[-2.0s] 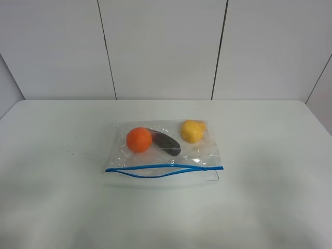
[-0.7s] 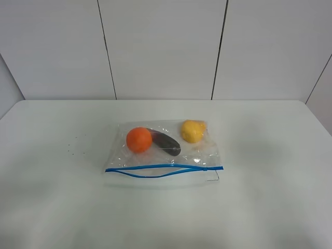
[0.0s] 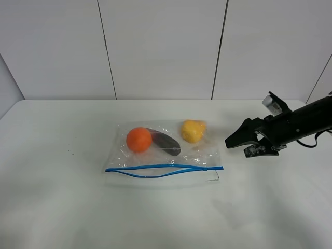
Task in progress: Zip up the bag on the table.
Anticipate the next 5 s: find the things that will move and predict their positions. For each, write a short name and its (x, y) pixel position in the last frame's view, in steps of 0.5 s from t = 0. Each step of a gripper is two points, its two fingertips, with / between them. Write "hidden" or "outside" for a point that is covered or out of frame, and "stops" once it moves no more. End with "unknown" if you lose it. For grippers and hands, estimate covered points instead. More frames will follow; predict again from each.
clear zip bag with blue zipper: (164, 148) (164, 148) (164, 148) (164, 148) (164, 148) (164, 148) (163, 147) (162, 146) (163, 139) (167, 132) (167, 132)
orange: (139, 140) (139, 140) (139, 140) (139, 139) (139, 139) (139, 139) (139, 138) (138, 138) (143, 135) (146, 128) (147, 129)
dark purple eggplant: (164, 142) (164, 142) (164, 142) (164, 142) (164, 142) (164, 142) (164, 142) (163, 142) (168, 138) (174, 137) (174, 137)
yellow pear: (193, 131) (193, 131) (193, 131) (193, 131) (193, 131) (193, 131) (193, 132) (193, 133) (197, 134) (205, 139) (205, 139)
right gripper: (226, 144)/(245, 153) (221, 152)/(232, 163) (210, 153)/(218, 165) (202, 153)/(210, 163) (199, 155)/(206, 163) (198, 157)/(202, 163) (200, 159)/(201, 162) (198, 158)/(200, 161) (200, 146)/(201, 150) (202, 130)/(203, 134) (202, 130)/(204, 134)

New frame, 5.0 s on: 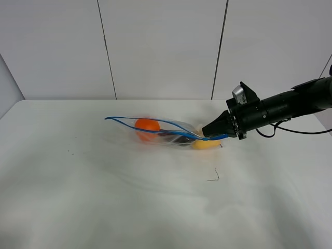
left gripper: outside outside (75, 78)/(105, 126) (170, 98)/(176, 147) (204, 125)/(202, 162) (210, 121)/(208, 157) (207, 125)/(207, 153) (206, 136)/(206, 143) (203, 137)/(203, 139) (205, 133)/(205, 136) (205, 134)/(205, 137)

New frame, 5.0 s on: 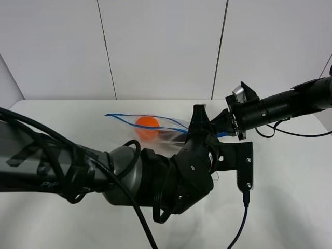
clear zip bag with blue zipper: (168, 131) (168, 131) (167, 132) (167, 134) (166, 136) (165, 137) stops
orange: (147, 128) (147, 128) (147, 129) hidden hidden hidden hidden (142, 134) stops
left gripper: (205, 134)/(205, 137) (204, 134)/(204, 137) (203, 136)/(203, 139) (185, 135)/(185, 138) (168, 134)/(168, 137) (150, 133)/(150, 135) (128, 132)/(128, 134) (112, 131)/(112, 133) (107, 130)/(107, 133) (103, 130)/(103, 135) (100, 121)/(105, 144)

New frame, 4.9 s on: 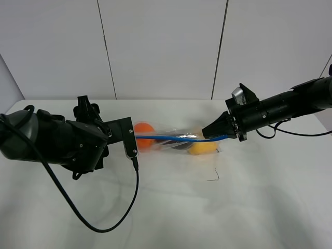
left gripper: (101, 122)/(104, 143) (98, 114)/(106, 150) (84, 100)/(95, 131) (68, 84)/(80, 105) (39, 73)/(53, 87) outside outside outside outside outside outside

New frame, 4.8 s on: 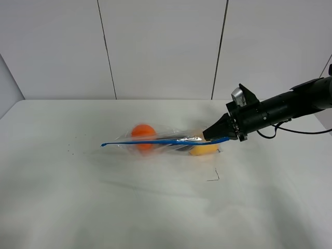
clear zip bag with blue zipper: (165, 141) (165, 141) (165, 141) (166, 142) (166, 143) (166, 151) (166, 158) (166, 165) stops
orange: (143, 137) (143, 137) (143, 137) (144, 137) (144, 138) (143, 140) (142, 142) stops
dark purple eggplant: (173, 143) (173, 143) (173, 143) (174, 143) (174, 144) (174, 147) (173, 150) (173, 153) stops
yellow pear: (203, 145) (203, 145) (203, 145) (204, 145) (203, 145) (203, 148) (203, 151) (203, 154) stops
right gripper: (203, 133)/(204, 137) (203, 133)/(204, 137) (203, 133)/(204, 137) (199, 128)/(209, 141) (199, 126)/(212, 142) (217, 131)/(238, 141) (236, 135)/(264, 140) (255, 140)/(289, 139) (270, 141)/(307, 140) (280, 143)/(320, 140) (275, 141)/(313, 133)

